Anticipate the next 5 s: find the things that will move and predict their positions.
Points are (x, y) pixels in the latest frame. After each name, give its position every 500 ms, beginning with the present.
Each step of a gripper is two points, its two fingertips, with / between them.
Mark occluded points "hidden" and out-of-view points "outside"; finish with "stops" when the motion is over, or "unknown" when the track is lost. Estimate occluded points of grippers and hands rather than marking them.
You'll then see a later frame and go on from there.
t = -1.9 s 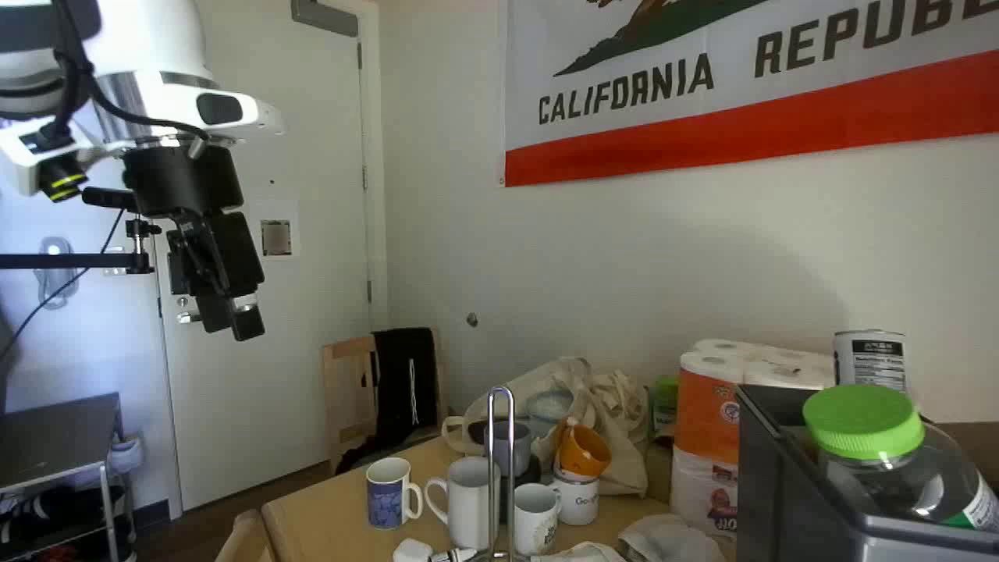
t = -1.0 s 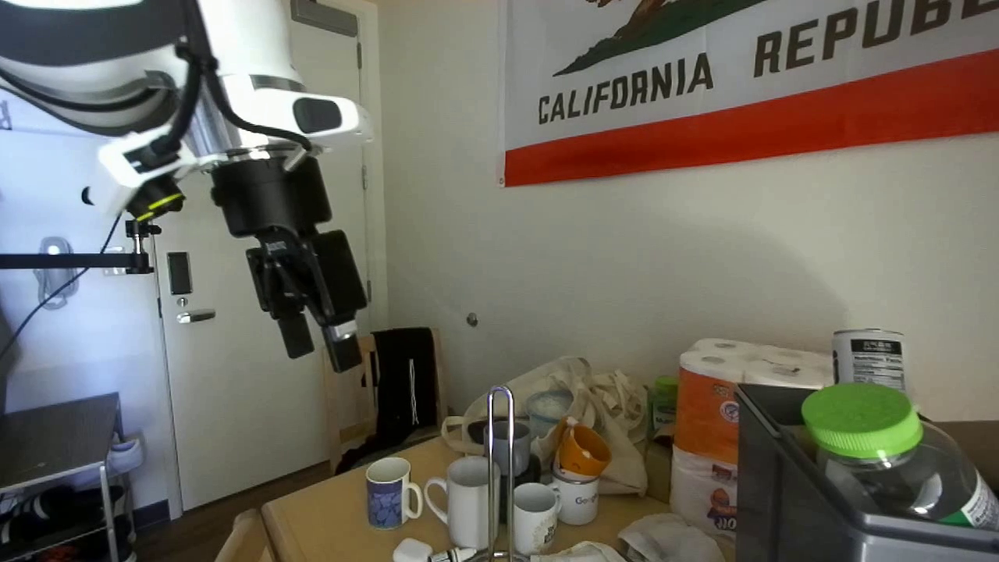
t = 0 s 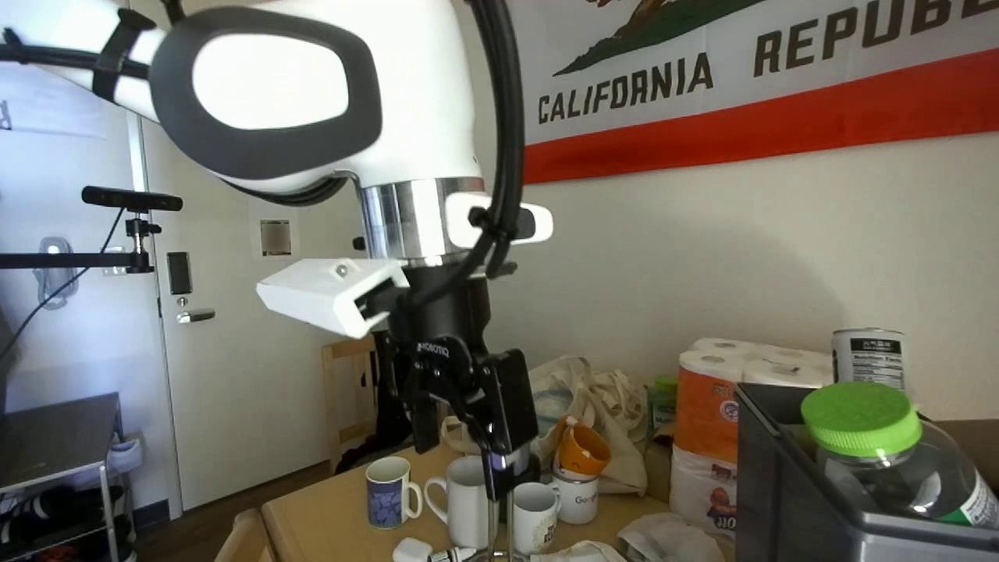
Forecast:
gripper: (503, 491)/(433, 451) outside/(444, 515) outside/(445, 516) outside outside outside outside outside outside outside outside

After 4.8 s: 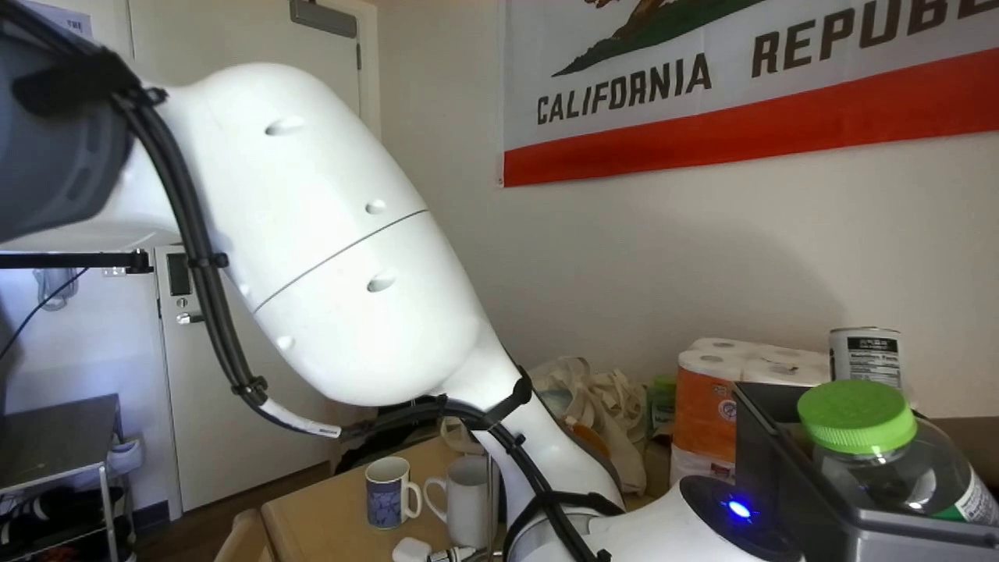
black marker pen: hidden hidden (567, 517) (567, 420) (555, 348) (524, 366) (494, 384) (485, 388) (491, 381) (501, 382) (518, 411)
gripper: outside outside outside (593, 416)/(585, 416) (557, 330)/(550, 332) (509, 370)/(504, 372) (489, 392)/(483, 393) (488, 393)/(483, 394) (484, 379)/(479, 380) (504, 384)/(499, 386) (517, 406)/(513, 408)

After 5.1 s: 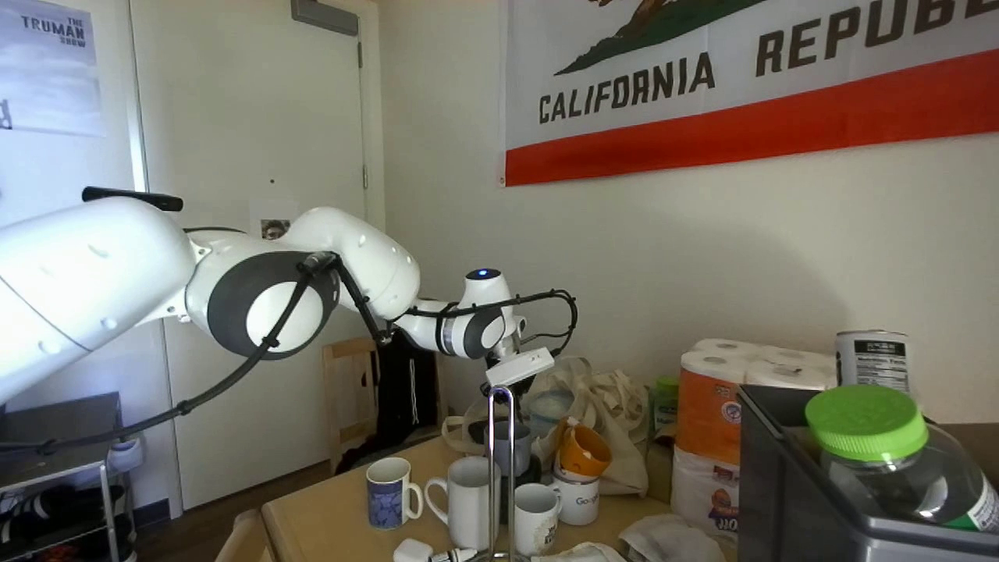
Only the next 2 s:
gripper: (517, 407)/(513, 409) (524, 408)/(512, 414) (535, 386)/(505, 400) (521, 362)/(488, 372) (511, 328)/(475, 335)

